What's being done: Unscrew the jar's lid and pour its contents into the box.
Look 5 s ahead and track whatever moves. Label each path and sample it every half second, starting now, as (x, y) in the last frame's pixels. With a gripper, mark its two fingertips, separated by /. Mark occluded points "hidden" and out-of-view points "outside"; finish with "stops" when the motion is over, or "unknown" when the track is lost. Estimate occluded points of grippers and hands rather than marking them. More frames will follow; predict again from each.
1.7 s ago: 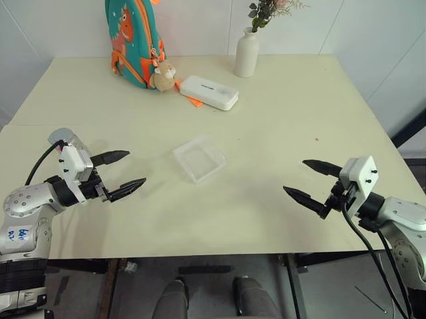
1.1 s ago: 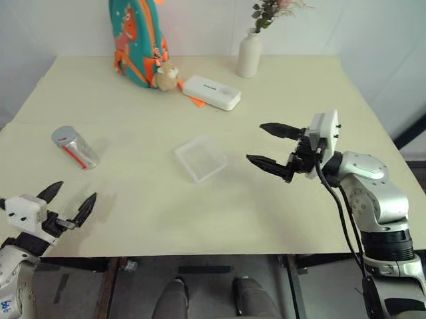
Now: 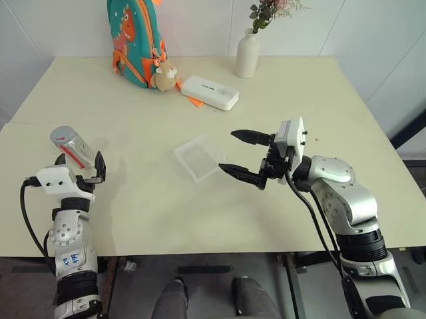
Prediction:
silver jar with red stripe: (75, 148) (76, 147) (78, 146) (107, 142) (159, 154) (187, 165) (195, 165) (206, 168) (208, 166) (205, 157) (205, 150)
grey lid with red arrow: (62, 134) (65, 134) (68, 134) (97, 127) (154, 136) (185, 145) (194, 147) (207, 150) (210, 150) (205, 139) (205, 131)
left gripper: (64, 153)/(99, 151) (66, 149)/(95, 148) (68, 146)/(91, 145) (99, 140)/(120, 144) (157, 150)/(171, 161) (186, 158)/(197, 172) (193, 158)/(204, 174) (204, 158)/(214, 179) (206, 157)/(214, 178) (203, 147)/(212, 167) (202, 142)/(212, 160)
right gripper: (230, 133)/(218, 165) (233, 134)/(219, 164) (236, 134)/(221, 164) (238, 141)/(222, 169) (217, 134)/(201, 162) (198, 130)/(182, 155) (191, 135)/(181, 155) (198, 137)/(197, 163) (199, 138)/(202, 164) (192, 119)/(188, 153) (186, 105)/(177, 142)

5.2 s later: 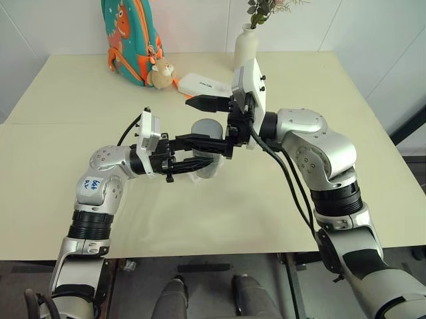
silver jar with red stripe: (207, 150) (211, 154) (209, 146) (209, 140) (207, 140) (205, 142) (202, 138) (194, 139) (197, 148) stops
grey lid with red arrow: (207, 130) (229, 140) (226, 130) (225, 123) (208, 122) (199, 125) (196, 121) (188, 122) (193, 130) stops
left gripper: (203, 142)/(214, 159) (207, 139)/(214, 158) (204, 132)/(212, 150) (202, 126)/(212, 144) (201, 131)/(213, 148) (201, 136)/(213, 152) (199, 133)/(211, 150) (192, 133)/(202, 150) (195, 140)/(204, 158) stops
right gripper: (185, 102)/(175, 138) (240, 93)/(229, 124) (246, 111)/(231, 136) (242, 120)/(224, 141) (232, 102)/(214, 126) (225, 93)/(206, 118) (233, 104)/(214, 129) (230, 60)/(211, 76) (194, 100)/(177, 127) (190, 104)/(173, 135) (200, 103)/(185, 135)

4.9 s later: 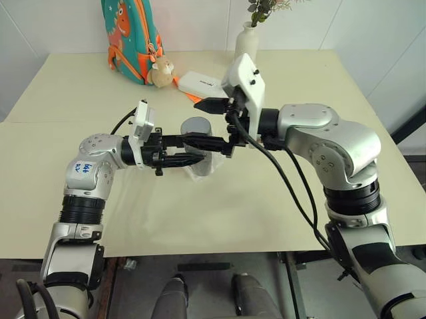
silver jar with red stripe: (198, 148) (199, 147) (200, 148) (200, 147) (201, 146) (202, 147) (202, 147) (205, 148) (203, 143) (203, 140) (206, 136)
grey lid with red arrow: (196, 128) (196, 128) (198, 128) (198, 128) (198, 126) (199, 127) (200, 128) (210, 128) (209, 123) (208, 119) (210, 114)
left gripper: (196, 140)/(205, 158) (196, 139)/(206, 156) (196, 140)/(206, 158) (198, 139)/(207, 156) (198, 138)/(207, 156) (198, 139)/(207, 157) (198, 140)/(208, 157) (199, 137)/(207, 155) (198, 132)/(206, 150) (198, 130)/(206, 147) (200, 127)/(210, 143)
right gripper: (194, 106)/(178, 138) (225, 94)/(214, 124) (181, 108)/(169, 140) (186, 105)/(175, 136) (221, 94)/(211, 121) (198, 101)/(190, 134) (181, 105)/(172, 138) (200, 107)/(191, 138) (223, 104)/(214, 131) (237, 91)/(227, 116) (211, 88)/(200, 117)

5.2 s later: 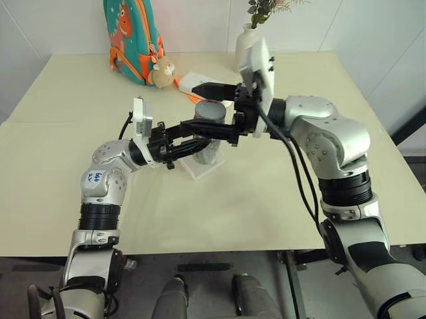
silver jar with red stripe: (208, 134) (209, 134) (209, 134) (208, 134) (208, 133) (208, 133) (208, 132) (208, 132) (204, 131) (190, 126) (185, 120)
grey lid with red arrow: (210, 110) (212, 111) (211, 110) (211, 110) (210, 110) (210, 109) (210, 108) (212, 100) (230, 80) (296, 158) (292, 180)
left gripper: (201, 126)/(212, 140) (202, 126)/(213, 141) (202, 125)/(213, 141) (201, 125)/(212, 140) (200, 125)/(212, 140) (200, 124)/(212, 140) (200, 124)/(212, 140) (200, 124)/(211, 139) (196, 121)/(208, 137) (183, 116)/(196, 132) (177, 110)/(190, 124)
right gripper: (191, 90)/(180, 123) (196, 90)/(184, 121) (208, 84)/(196, 115) (219, 85)/(208, 115) (227, 84)/(216, 110) (210, 90)/(201, 118) (200, 96)/(192, 122) (200, 89)/(194, 107) (220, 71)/(212, 83) (293, 149)/(279, 161) (297, 151)/(278, 166)

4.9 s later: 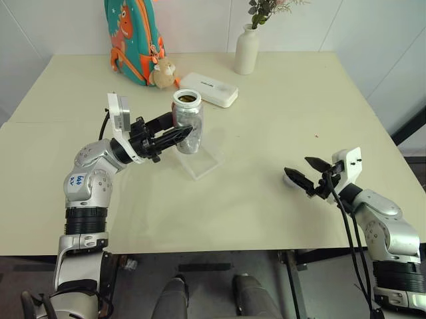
silver jar with red stripe: (188, 122) (173, 109) (174, 114) (174, 120) (183, 117) (190, 118) (170, 96) (137, 103) (118, 123) (113, 133) (117, 135)
left gripper: (180, 113)/(193, 127) (164, 100)/(178, 114) (172, 105)/(180, 122) (179, 109)/(182, 129) (185, 117)/(191, 119) (192, 120)/(198, 121) (171, 91)/(179, 104) (129, 98)/(144, 104) (105, 121)/(126, 120) (103, 134)/(128, 136) (111, 145)/(133, 162)
right gripper: (305, 158)/(284, 168) (265, 126)/(251, 156) (259, 133)/(245, 161) (252, 141)/(240, 166) (250, 139)/(236, 162) (252, 134)/(236, 156) (257, 136)/(241, 157) (268, 138)/(251, 161) (273, 140)/(256, 165) (272, 141)/(255, 167) (279, 150)/(264, 179)

